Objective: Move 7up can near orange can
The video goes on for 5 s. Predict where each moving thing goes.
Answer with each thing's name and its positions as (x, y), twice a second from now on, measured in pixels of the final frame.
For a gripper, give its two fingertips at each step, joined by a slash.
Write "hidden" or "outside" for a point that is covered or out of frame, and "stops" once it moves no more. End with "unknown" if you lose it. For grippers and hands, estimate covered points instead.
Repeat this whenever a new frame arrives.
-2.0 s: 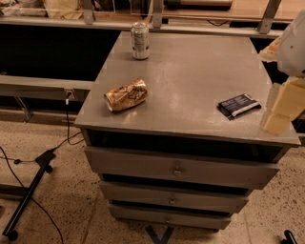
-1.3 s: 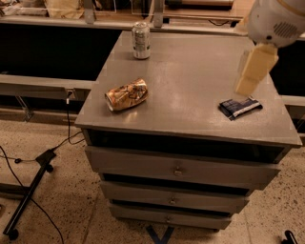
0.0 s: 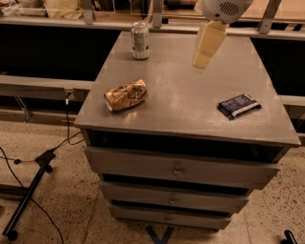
robot gripper with yellow fingers: (197, 71)/(194, 9) (179, 64)/(188, 6) (159, 40)/(174, 0) (150, 26)/(166, 0) (142, 26)/(158, 0) (136, 32)/(154, 3) (133, 34)/(151, 7) (128, 40)/(144, 15) (123, 43)/(138, 20) (122, 42)/(135, 23) (124, 39)/(133, 27)

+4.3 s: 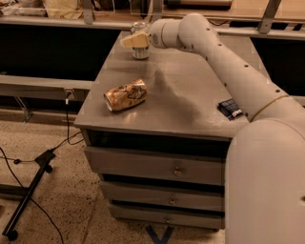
silver 7up can: (140, 41) (140, 41) (138, 40) (137, 37) (142, 36) (153, 43) (156, 51) (156, 57) (155, 62) (156, 67) (156, 69)
robot gripper with yellow fingers: (122, 43)/(136, 22) (124, 40)/(134, 26) (125, 37)/(132, 28) (126, 33)/(132, 27) (131, 31)/(138, 25) (141, 37)/(147, 29) (145, 44)/(151, 36) (145, 51)/(150, 43) (145, 56)/(150, 48) (143, 61)/(154, 40) (149, 64)/(165, 33)

